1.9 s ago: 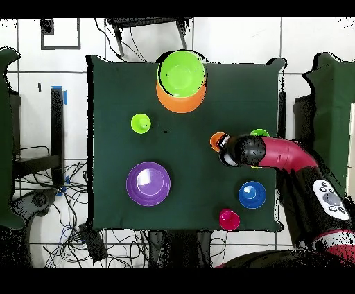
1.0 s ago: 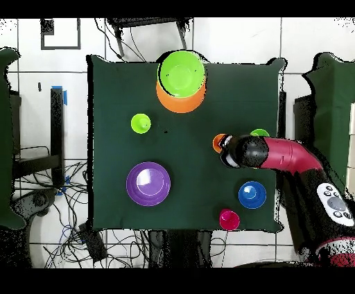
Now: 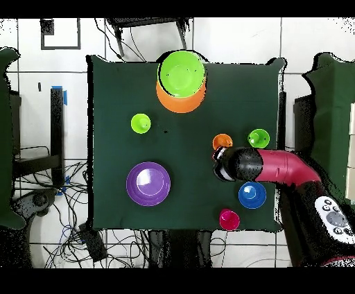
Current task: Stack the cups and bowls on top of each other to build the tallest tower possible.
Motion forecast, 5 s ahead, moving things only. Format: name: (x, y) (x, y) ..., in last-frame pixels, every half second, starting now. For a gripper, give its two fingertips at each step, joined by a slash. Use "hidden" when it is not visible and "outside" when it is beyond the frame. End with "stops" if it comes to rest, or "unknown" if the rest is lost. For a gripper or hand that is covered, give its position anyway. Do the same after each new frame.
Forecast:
purple bowl: (148, 184) (148, 184) (148, 184) (148, 184) (148, 184) (148, 184) (149, 185) (151, 180) stops
gripper: (221, 155)/(230, 162) (206, 173)/(215, 179) (192, 184)/(201, 189) (180, 188)/(189, 192) (168, 193)/(177, 197) (163, 200)/(172, 204) (163, 204)/(172, 208) (159, 207)/(167, 211) (159, 206)/(168, 210) (163, 199)/(172, 203) (163, 197)/(171, 202)

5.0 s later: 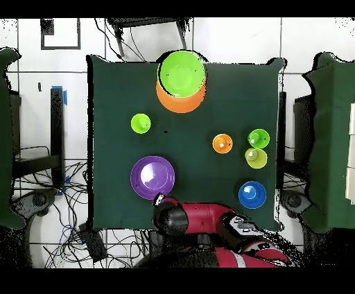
purple bowl: (153, 178) (153, 178) (153, 178) (153, 178) (147, 178) (144, 175) (146, 166) (149, 162) (150, 156) (150, 146) (148, 128)
gripper: (163, 197)/(171, 202) (162, 196)/(171, 201) (160, 197)/(168, 202) (157, 195)/(165, 200) (160, 192)/(161, 192) (162, 187)/(162, 187) (164, 176)/(164, 176) (167, 174)/(167, 174) (168, 171)/(168, 171) (170, 157)/(170, 157) (169, 141)/(169, 141)

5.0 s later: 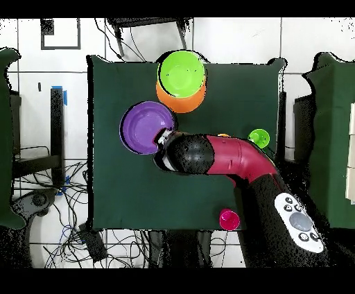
purple bowl: (148, 128) (147, 108) (148, 85) (150, 60) (154, 47) (161, 44) (175, 48) (195, 49) (192, 55) (184, 62) (180, 66)
gripper: (169, 141)/(169, 141) (169, 121)/(169, 121) (172, 100)/(172, 100) (173, 77)/(173, 77) (177, 63)/(177, 63) (186, 59)/(186, 59) (201, 63)/(201, 63) (217, 64)/(217, 64) (215, 70)/(215, 70) (205, 76)/(205, 76) (201, 80)/(201, 80)

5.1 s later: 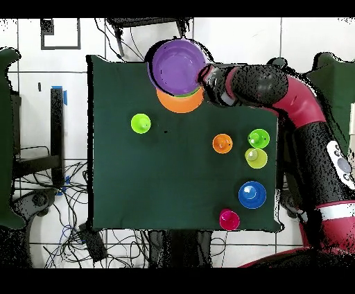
purple bowl: (179, 67) (177, 67) (173, 67) (174, 68) (178, 63) (182, 58) (184, 58) (184, 59) (184, 61) (185, 63) (185, 65)
gripper: (200, 80)/(200, 80) (198, 80)/(198, 80) (195, 80)/(195, 80) (196, 79)/(196, 79) (200, 75)/(200, 75) (203, 72)/(203, 72) (205, 71)/(205, 71) (205, 72)/(205, 72) (206, 75)/(206, 75) stops

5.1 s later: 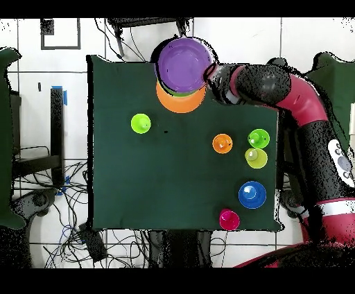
gripper: (206, 78)/(206, 78) (201, 77)/(206, 81) (198, 75)/(207, 82) (198, 74)/(206, 82) (200, 71)/(209, 79) (204, 67)/(213, 75) (211, 69)/(221, 76) (221, 78)/(230, 85) (231, 89)/(240, 96) (232, 102)/(241, 108) (229, 118)/(238, 124)

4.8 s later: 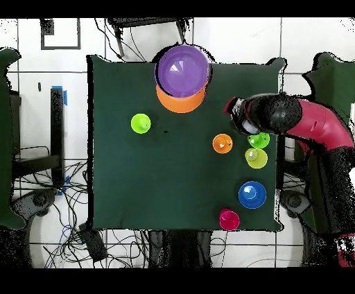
gripper: (230, 110)/(240, 116) (230, 123)/(239, 129) (236, 127)/(245, 134) (240, 134)/(249, 140) (238, 141)/(247, 147) (235, 144)/(244, 150) (234, 139)/(242, 145) stops

